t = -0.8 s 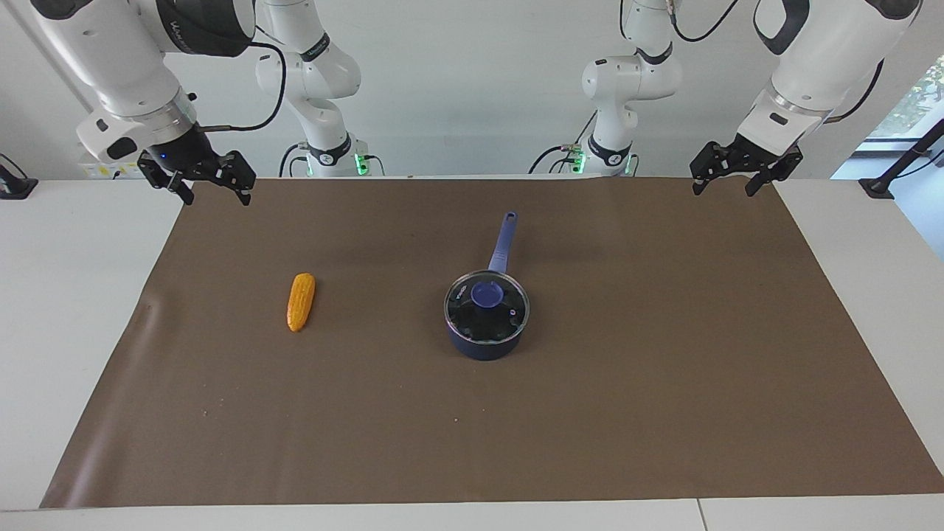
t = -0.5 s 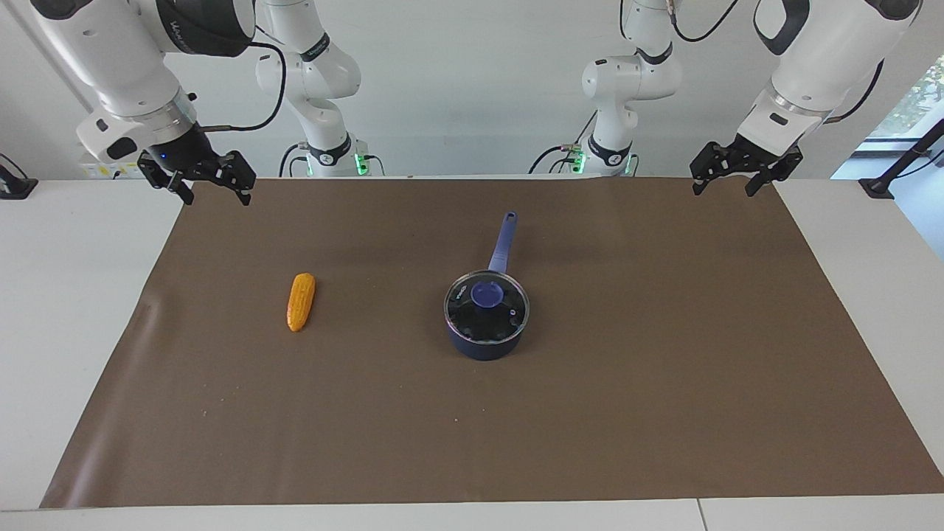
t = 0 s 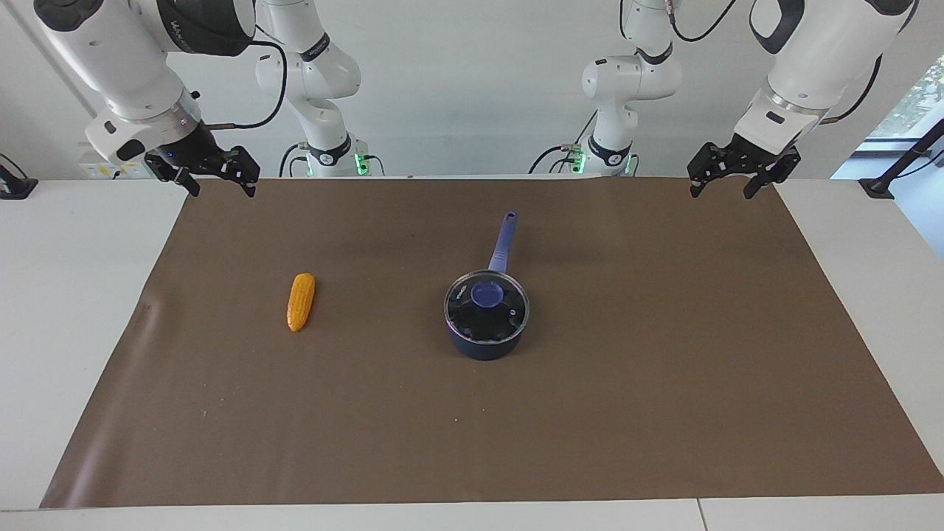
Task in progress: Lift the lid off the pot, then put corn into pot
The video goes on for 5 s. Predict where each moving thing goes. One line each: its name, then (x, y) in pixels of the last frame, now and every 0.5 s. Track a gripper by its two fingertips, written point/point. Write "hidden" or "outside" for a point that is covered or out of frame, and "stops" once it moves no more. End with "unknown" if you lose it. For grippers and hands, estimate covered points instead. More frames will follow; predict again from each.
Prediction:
yellow corn cob: (301, 301) (301, 301) (301, 301) (301, 302) (306, 304) (301, 295) (313, 291) (335, 293) (368, 295) (452, 299) (473, 313)
glass lid with blue knob: (487, 307) (487, 307) (487, 307) (487, 307) (487, 307) (487, 307) (486, 307) (487, 306) (531, 290) (667, 281) (705, 297)
robot's left gripper: (696, 193)/(746, 193) (576, 221)/(625, 225) (486, 275)/(532, 278) (471, 289)/(515, 294) (461, 289)/(504, 295) (462, 293)/(504, 298) (468, 296)/(500, 300) (470, 296)/(500, 299) (508, 275)/(541, 276) (664, 268)/(698, 269) (735, 293)/(765, 295)
robot's right gripper: (198, 192)/(250, 193) (238, 243)/(287, 241) (277, 292)/(318, 290) (275, 291)/(314, 290) (299, 296)/(320, 296) (297, 289)/(314, 289) (304, 276)/(324, 275) (331, 277)/(350, 277) (357, 280)/(377, 280) (450, 289)/(469, 290) (476, 314)/(494, 316)

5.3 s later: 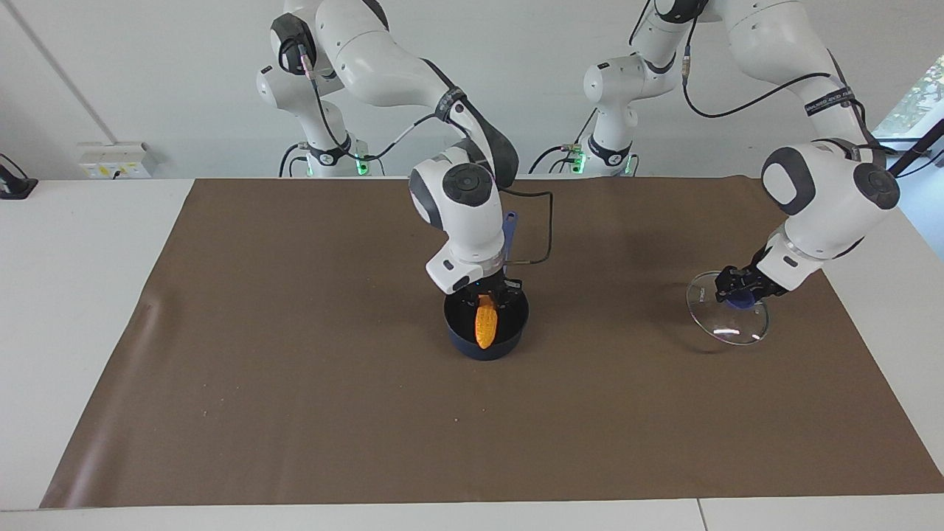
glass lid with blue knob: (727, 307) (716, 313) stops
robot's left gripper: (721, 299)/(749, 300) (709, 304)/(736, 305) (704, 306)/(730, 307) (703, 307)/(730, 308) (702, 310)/(743, 312) (716, 282)/(762, 282) (701, 212)/(751, 210) (691, 201)/(739, 199) (699, 199)/(748, 197) stops
robot's right gripper: (478, 310)/(496, 312) (480, 303)/(498, 305) (442, 300)/(485, 307) (280, 266)/(333, 269) (204, 208)/(260, 208) (181, 202)/(235, 201) stops

